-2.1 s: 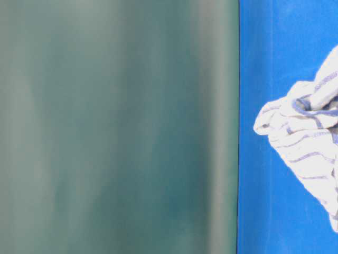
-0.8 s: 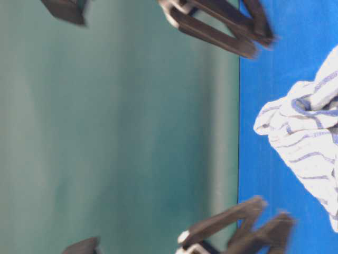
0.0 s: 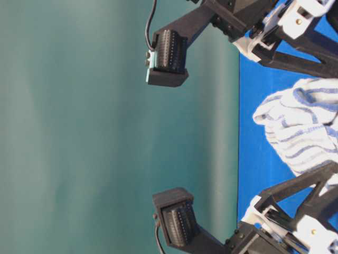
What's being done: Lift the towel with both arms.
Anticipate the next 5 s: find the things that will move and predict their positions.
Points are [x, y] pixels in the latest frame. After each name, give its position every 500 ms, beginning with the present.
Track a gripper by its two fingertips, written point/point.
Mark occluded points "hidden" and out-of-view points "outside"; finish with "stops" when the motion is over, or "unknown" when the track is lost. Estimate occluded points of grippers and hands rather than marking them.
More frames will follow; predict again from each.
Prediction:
white towel with blue stripes: [309, 132] [308, 123] [197, 137] [55, 156] [29, 163] [115, 156] [258, 148] [292, 145] [306, 144] [307, 143] [308, 139]
left gripper: [337, 166]/[337, 183] [337, 186]/[337, 189] [154, 191]/[158, 195] outside outside outside outside [183, 202]/[194, 226] [272, 190]/[278, 214] [337, 176]/[337, 194] [337, 173]/[337, 182]
right gripper: [337, 75]/[337, 67] [331, 74]/[335, 71] [132, 80]/[136, 77] outside outside outside outside [187, 88]/[200, 78] [267, 80]/[280, 70] [330, 74]/[337, 66] [335, 73]/[336, 69]

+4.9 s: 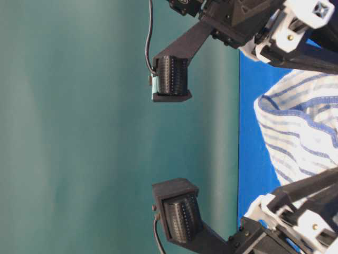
white towel with blue stripes: [307, 141] [312, 132] [203, 159] [160, 162] [116, 166] [124, 158] [265, 144] [308, 140] [308, 140] [309, 140] [301, 141]
left gripper: [337, 168]/[337, 178] [337, 198]/[337, 201] [110, 206]/[114, 210] outside outside outside outside outside outside [325, 178]/[337, 201] [319, 182]/[321, 189]
right gripper: [337, 74]/[337, 69] [320, 73]/[325, 70] [121, 95]/[125, 92] outside outside outside outside outside outside [322, 92]/[337, 87] [313, 94]/[318, 91]

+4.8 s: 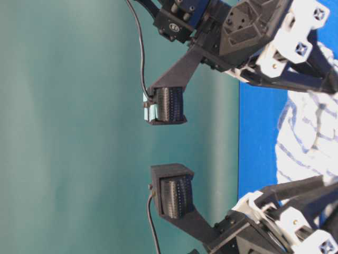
white towel with blue stripes: [311, 140] [283, 142] [164, 144] [56, 132] [19, 158] [5, 180] [56, 181] [183, 185] [310, 188] stops
left gripper: [337, 177]/[337, 185] [285, 192]/[289, 197] [116, 218]/[124, 223] outside outside outside outside outside [99, 226]/[105, 232] [252, 233]/[258, 241] [337, 228]/[337, 242]
right gripper: [333, 93]/[337, 90] [275, 96]/[280, 92] [139, 95]/[143, 91] outside outside outside outside outside [61, 100]/[70, 95] [225, 137]/[233, 131] [337, 142]/[337, 139]

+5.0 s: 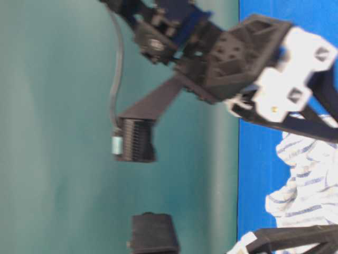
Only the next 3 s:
white towel with blue stripes: [311, 188] [311, 188] [260, 185] [204, 182] [135, 182] [77, 175] [70, 161]
left gripper: [337, 228]/[337, 242] [337, 235]/[337, 248] [221, 232]/[222, 242] [87, 227]/[91, 235] [6, 224]/[11, 231] outside outside
right gripper: [337, 142]/[337, 139] [337, 138]/[337, 140] [222, 132]/[224, 132] [91, 125]/[95, 123] [11, 121]/[17, 117] outside outside

